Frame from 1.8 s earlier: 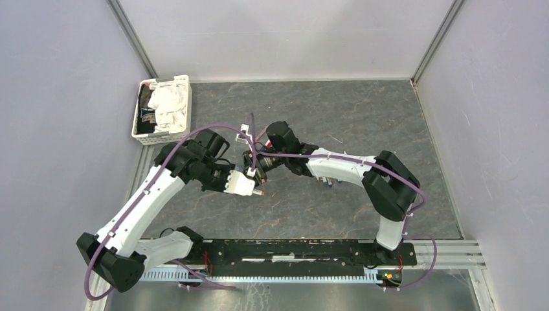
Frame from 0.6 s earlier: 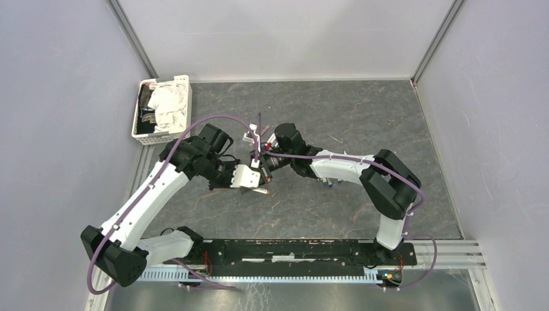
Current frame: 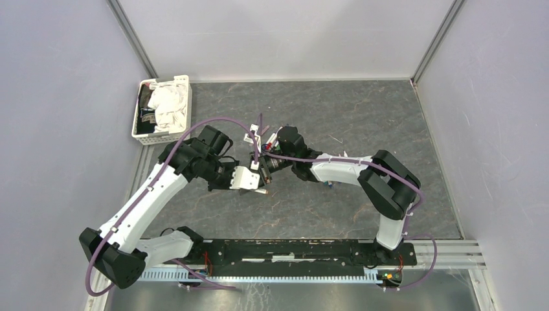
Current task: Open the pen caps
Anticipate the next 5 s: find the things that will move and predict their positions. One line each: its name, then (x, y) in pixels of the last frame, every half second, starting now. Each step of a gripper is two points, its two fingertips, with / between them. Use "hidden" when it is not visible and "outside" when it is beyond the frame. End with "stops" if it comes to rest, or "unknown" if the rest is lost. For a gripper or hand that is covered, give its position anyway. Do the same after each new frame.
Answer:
white marker with peach tip: (255, 190) (253, 188) (271, 198) (300, 193) (328, 174) (335, 169) stops
robot's left gripper: (234, 184)/(233, 186) (232, 182)/(231, 184) (229, 180)/(229, 182) (208, 169)/(208, 171) (228, 167)/(229, 170) (229, 165)/(232, 172) (216, 115)/(232, 134) (200, 112)/(221, 128) (201, 126)/(222, 141) (201, 130)/(222, 145) (202, 134)/(222, 149)
robot's right gripper: (240, 193)/(240, 191) (238, 192)/(238, 192) (250, 195)/(250, 194) (280, 208)/(280, 208) (315, 159)/(317, 159) (328, 164)/(330, 164) (325, 164)/(332, 164) (309, 132)/(317, 131) (280, 146)/(288, 144) stops

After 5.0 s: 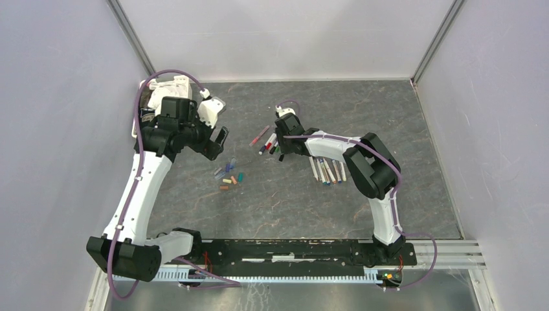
white marker with black tip: (284, 149) (296, 151) (288, 142) (257, 133) (247, 135) (246, 134) (247, 136) hidden hidden hidden hidden
black pen cap: (281, 157) (297, 160) (291, 154) (258, 148) (248, 150) (244, 150) (241, 149) hidden hidden hidden hidden
robot's left gripper: (202, 134)/(222, 148) (204, 136)/(224, 151) (212, 137)/(230, 152) (233, 144)/(246, 158) (243, 143)/(250, 155) (247, 150)/(250, 156) (242, 150)/(243, 152) (219, 172)/(220, 175) (216, 176)/(215, 179) stops
robot's right gripper: (284, 148)/(289, 146) (292, 149)/(292, 148) (290, 137)/(291, 137) (255, 132)/(255, 132) (247, 137)/(247, 137) (243, 135)/(243, 135) (250, 139)/(253, 139) (257, 134)/(268, 130) (238, 179)/(244, 175) (221, 185)/(225, 183) (226, 187)/(226, 187)

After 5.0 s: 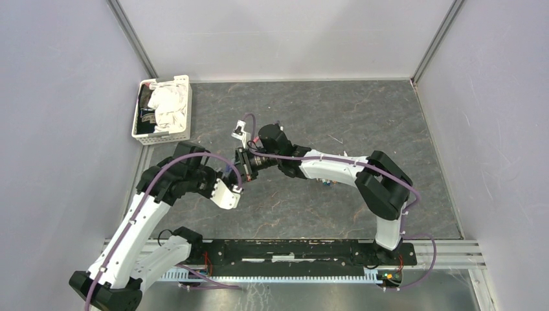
white marker with peach tip: hidden (336, 169) (336, 169) (336, 169) (336, 169) (336, 169) (342, 171) (347, 172) stops
white marker with black tip: hidden (275, 206) (304, 170) (313, 166) (322, 162) hidden hidden (342, 166) (342, 166) hidden hidden
robot's left gripper: (217, 175)/(216, 178) (215, 170)/(214, 172) (232, 162)/(232, 164) (232, 162)/(234, 170) (230, 135)/(240, 155) (219, 129)/(233, 149) (217, 128)/(232, 149) (215, 125)/(230, 145) (201, 122)/(220, 140) (203, 128)/(222, 145) (205, 130)/(223, 148)
robot's right gripper: (225, 186)/(225, 186) (267, 207)/(267, 207) (299, 167)/(299, 167) (313, 162)/(313, 162) (320, 156)/(320, 156) (327, 157)/(330, 157) (332, 162)/(337, 162) (336, 165)/(343, 164) (292, 130)/(300, 129) (270, 134)/(276, 133) (274, 138)/(278, 137)

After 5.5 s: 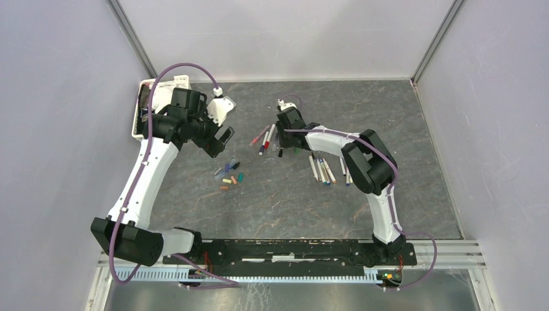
white marker with black tip: (282, 144) (273, 138) (264, 131) (255, 130) (249, 131) (244, 133) hidden hidden hidden hidden hidden
black pen cap: (280, 153) (273, 148) (265, 143) (255, 144) (247, 146) (238, 146) hidden hidden hidden hidden hidden
robot's left gripper: (205, 131)/(223, 148) (208, 133)/(225, 150) (215, 134)/(232, 151) (237, 137)/(249, 152) (245, 144)/(252, 153) (245, 148)/(246, 149) (225, 168)/(226, 169) (218, 175)/(218, 176) (219, 176)/(219, 176) (222, 178)/(222, 179) (225, 177)/(225, 177)
robot's right gripper: (282, 143)/(286, 142) (286, 144)/(286, 144) (275, 125)/(275, 125) (253, 130)/(253, 130) (247, 129)/(247, 129) (248, 130)/(250, 130) (247, 123)/(255, 121) (235, 172)/(240, 170) (230, 186)/(233, 185) (228, 185)/(230, 185) (242, 187)/(242, 187)

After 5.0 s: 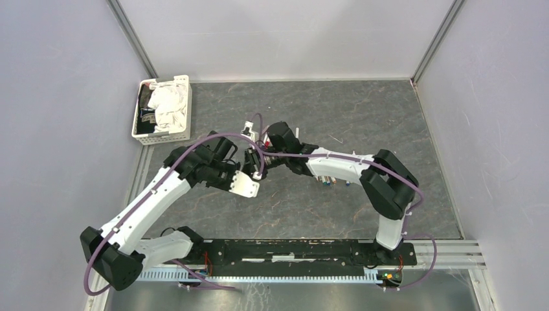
white marker with black tip: hidden (291, 189) (329, 169) (336, 166) (335, 168) (335, 168) (335, 168) (335, 168) hidden hidden hidden
white marker with green tip: (297, 139) (297, 139) (297, 139) (297, 139) (297, 139) (297, 139) (296, 139) (296, 143) (269, 132) (257, 134) (252, 140)
green pen cap: hidden hidden (296, 150) (296, 150) (296, 150) (296, 150) (296, 150) (298, 154) (268, 147) (253, 148) (243, 152)
robot's left gripper: (226, 177)/(225, 178) (225, 168)/(225, 168) (237, 165)/(237, 165) (235, 154)/(239, 167) (217, 110)/(232, 131) (195, 115)/(215, 132) (202, 123)/(221, 140) (207, 125)/(226, 141) (223, 129)/(239, 143) (245, 142)/(255, 155) (252, 149)/(252, 149)
robot's right gripper: (238, 185)/(238, 185) (286, 190)/(286, 190) (332, 159)/(332, 159) (333, 163)/(335, 163) (331, 149)/(337, 149) (294, 128)/(303, 126) (292, 134)/(300, 133) (297, 135)/(297, 135) (275, 118)/(275, 118) (256, 116)/(256, 116) (258, 121)/(258, 121)

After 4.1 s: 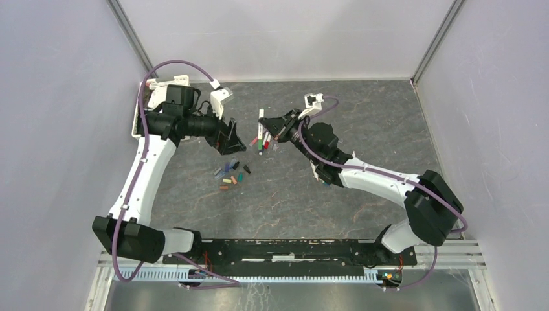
white marker with green tip: (261, 129) (256, 135) (250, 142) (244, 157) (240, 179) (240, 181) (241, 182) (246, 183) (252, 184) (251, 185) (266, 194)
green pen cap: (260, 145) (250, 149) (240, 153) (234, 155) hidden hidden hidden hidden hidden hidden hidden
robot's left gripper: (233, 134)/(246, 148) (249, 144)/(255, 154) (250, 150)/(250, 150) (224, 173)/(224, 174) (220, 176)/(220, 176) (221, 176)/(221, 176) (221, 176)/(221, 176) (232, 174)/(227, 190) (232, 181)/(232, 183) stops
robot's right gripper: (263, 118)/(263, 118) (254, 117)/(254, 117) (261, 124)/(262, 124) (266, 116)/(277, 114) (244, 170)/(250, 167) (231, 181)/(234, 179) (234, 184)/(234, 184) (242, 183)/(242, 183) (245, 185)/(245, 185) (239, 189)/(239, 187) (243, 187)/(243, 186)

